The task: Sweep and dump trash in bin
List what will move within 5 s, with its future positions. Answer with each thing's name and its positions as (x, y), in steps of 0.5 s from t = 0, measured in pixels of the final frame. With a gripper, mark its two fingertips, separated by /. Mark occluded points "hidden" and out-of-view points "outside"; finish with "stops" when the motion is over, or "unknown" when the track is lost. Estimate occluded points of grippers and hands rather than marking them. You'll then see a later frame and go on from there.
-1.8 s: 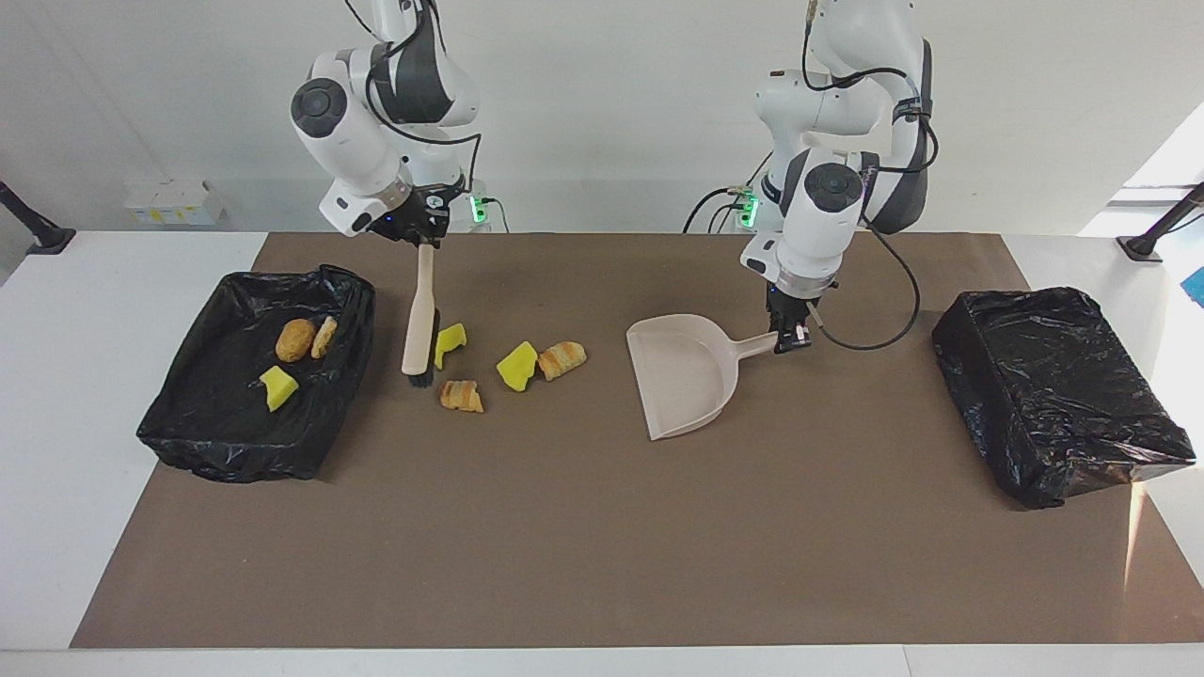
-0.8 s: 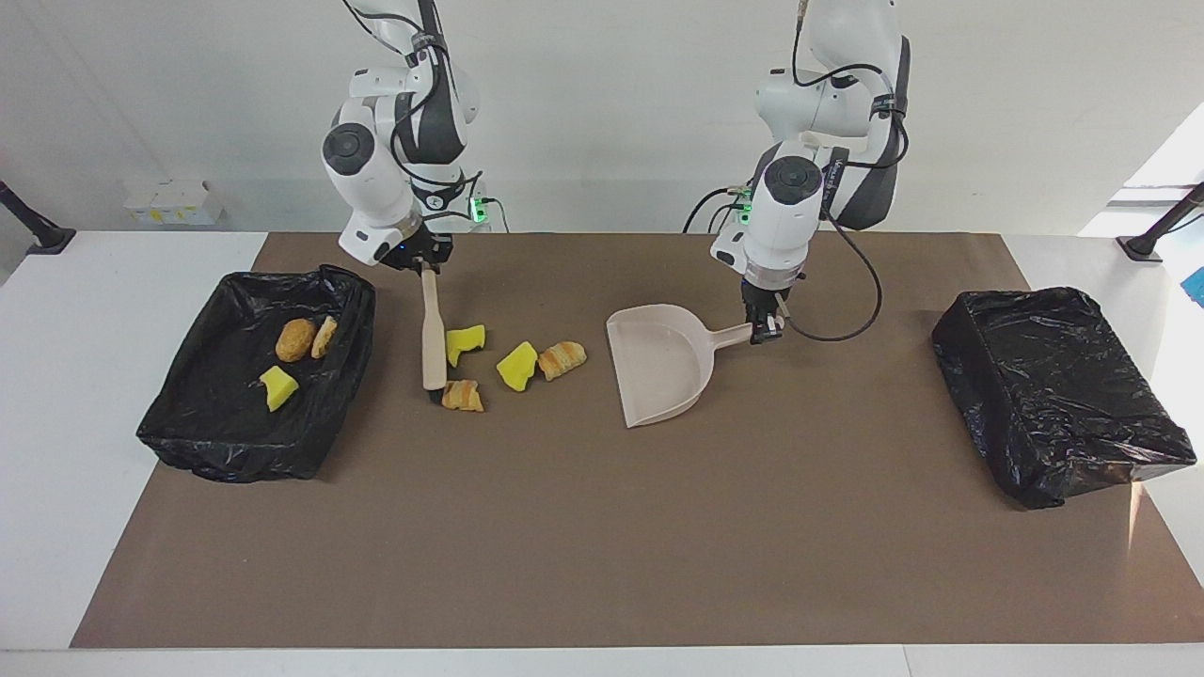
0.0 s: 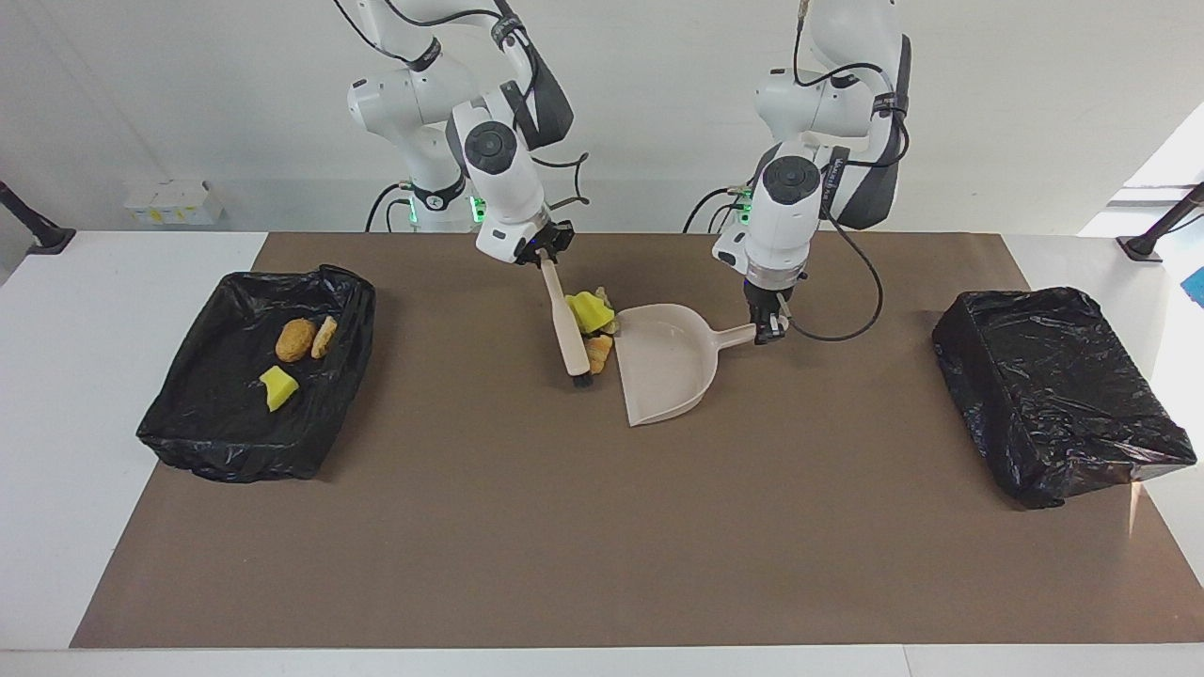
beige hand brush: (564, 322) (604, 309) (551, 286) (530, 274) (552, 275) (605, 283) (637, 290) (596, 320) (570, 340) (566, 374) (633, 348)
beige dustpan: (670, 359) (661, 356) (695, 350) (689, 339) (667, 332) (655, 334) (655, 340) (671, 347) stops
notched yellow sponge piece: (581, 308) (569, 307) (567, 308) (566, 308) (580, 311) (628, 319) (670, 325) (655, 338) (649, 342) (646, 342) (662, 335)
yellow sponge wedge: (595, 312) (595, 285) (588, 298) (585, 303) (599, 303) (646, 306) (682, 318) (670, 331) (666, 337) (665, 337) (673, 331)
croissant piece: (596, 352) (595, 352) (596, 357) (596, 359) (596, 359) (595, 360) (591, 364) (592, 370) (595, 372) (595, 372) (620, 344)
bread roll piece: (604, 310) (593, 305) (597, 316) (598, 320) (612, 321) (654, 327) (682, 338) (687, 344) stops
robot's left gripper: (745, 329)/(750, 343) (754, 336)/(759, 350) (804, 332)/(810, 348) (769, 305)/(773, 319) (742, 305)/(746, 318) (737, 317)/(741, 330) (742, 324)/(746, 337) (759, 315)/(764, 329) stops
robot's right gripper: (576, 253)/(589, 249) (589, 247)/(602, 242) (553, 221)/(566, 221) (540, 210)/(552, 213) (569, 224)/(581, 226) (630, 229)/(642, 228) (616, 230)/(628, 227) (570, 264)/(583, 261) (527, 303)/(540, 300) (546, 319)/(560, 315) (599, 289)/(612, 284)

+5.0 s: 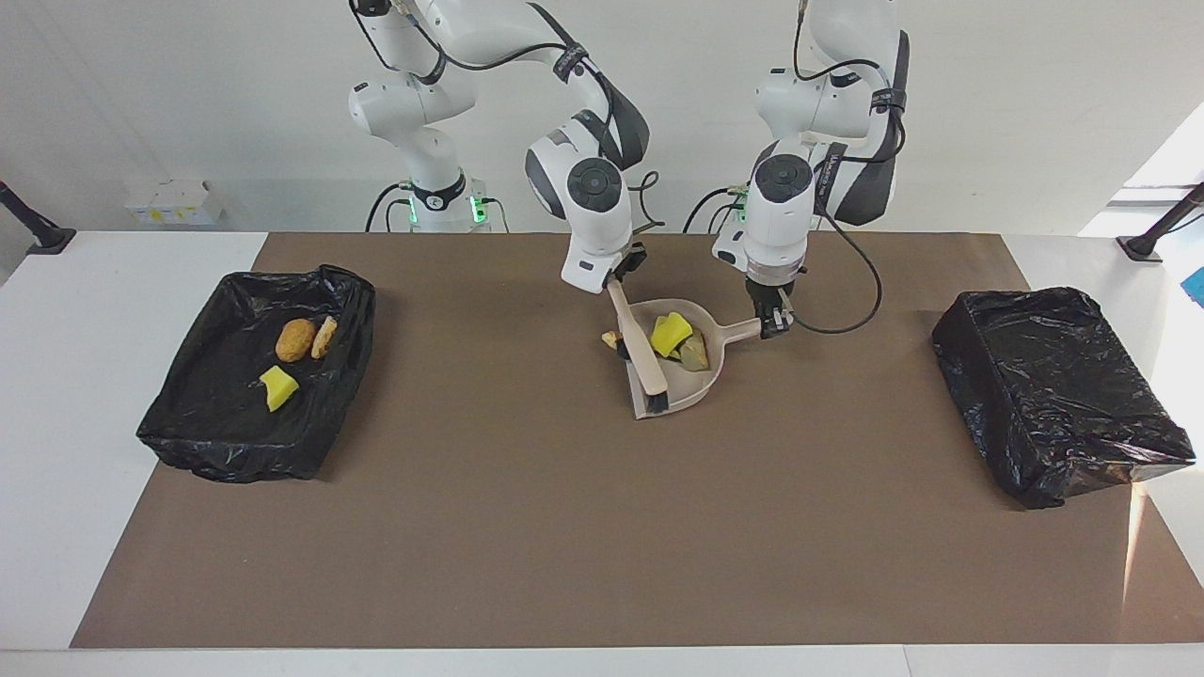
beige hand brush: (636, 346) (640, 322) (612, 318) (545, 327) (557, 302) (600, 266) (630, 252) (634, 254) (639, 257) stops
beige dustpan: (675, 354) (675, 361) (678, 363) (697, 363) (725, 363) (761, 359) (857, 345) (898, 329) (995, 317) (1057, 323) (1119, 343)
notched yellow sponge piece: (662, 335) (664, 333) (664, 333) (680, 333) (708, 333) (743, 329) (840, 315) (881, 300) (975, 289) (1032, 293) (1043, 326)
yellow sponge wedge: (674, 331) (675, 334) (679, 335) (699, 337) (730, 337) (768, 331) (870, 319) (911, 300) (1008, 289) (1066, 293) (1062, 324)
croissant piece: (621, 342) (628, 345) (634, 346) (653, 344) (682, 341) (715, 334) (815, 317) (859, 300) (950, 291) (1005, 298) (1011, 327)
bread roll piece: (692, 352) (689, 357) (691, 360) (707, 366) (737, 370) (774, 366) (872, 354) (913, 336) (1012, 325) (1076, 328) (1067, 363)
robot's left gripper: (761, 324)/(766, 338) (761, 330)/(766, 344) (763, 334)/(767, 348) (783, 343)/(788, 357) (811, 354)/(817, 369) (877, 344)/(885, 360) (965, 330)/(975, 345) (1050, 301)/(1060, 316) (1154, 295)/(1166, 311) outside outside
robot's right gripper: (601, 287)/(614, 283) (616, 260)/(629, 255) (582, 252)/(595, 248) (522, 267)/(536, 264) (534, 245)/(548, 243) (599, 198)/(612, 197) (623, 202)/(635, 201) (625, 203)/(637, 203) (629, 207)/(641, 206) stops

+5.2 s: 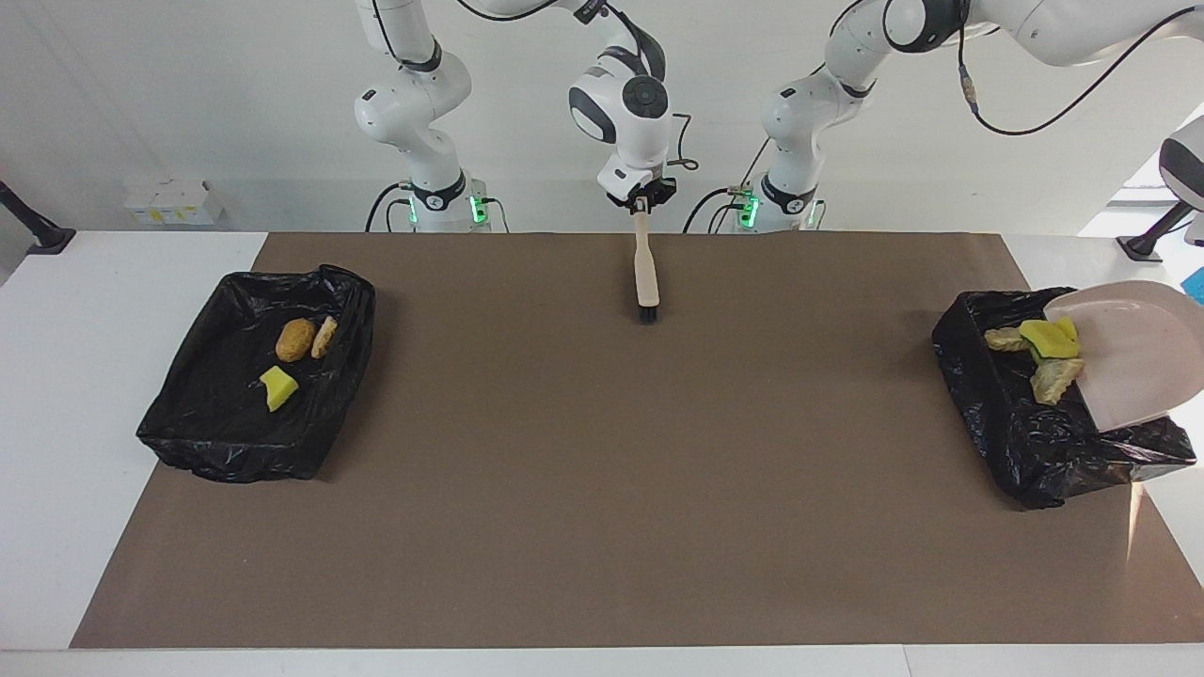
beige dustpan: (1140, 352) (1152, 334) (1165, 302) (1142, 324) (1113, 345) (1058, 367) (933, 398) (762, 443) (661, 449) (638, 442) (638, 442)
notched yellow sponge piece: (1040, 340) (1053, 342) (1072, 331) (1072, 331) hidden hidden (1072, 331) stops
robot's left gripper: outside outside outside outside (1111, 251)/(1137, 256) (979, 276)/(1001, 276) (839, 307)/(859, 305) (688, 363)/(707, 364) (629, 356)/(648, 357) (665, 359)/(717, 357) (765, 367)/(821, 360)
robot's right gripper: (633, 212)/(647, 211) (630, 215)/(654, 213) (586, 200)/(633, 203) (477, 185)/(530, 191) (406, 201)/(465, 205) (367, 211)/(431, 218) (344, 222)/(412, 229) (327, 227)/(396, 231) (310, 226)/(378, 233) stops

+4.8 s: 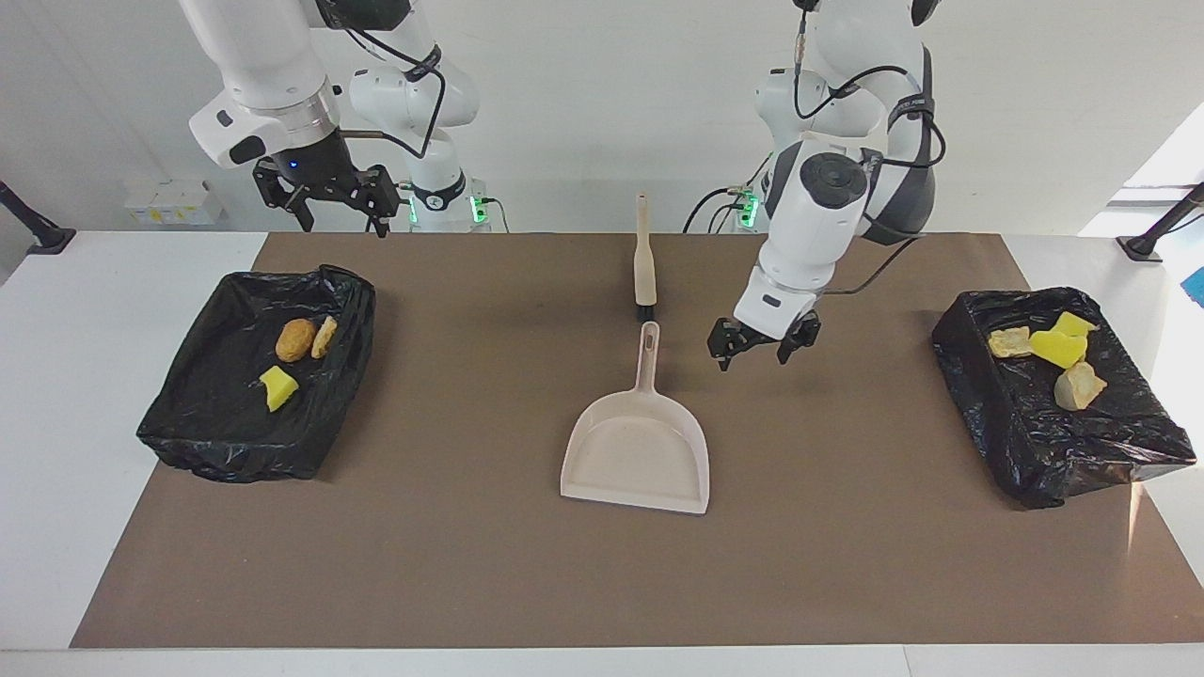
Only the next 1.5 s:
robot's left gripper: (722, 369)/(776, 362) (835, 353)/(893, 348) (894, 305)/(958, 308) (907, 280)/(970, 282)

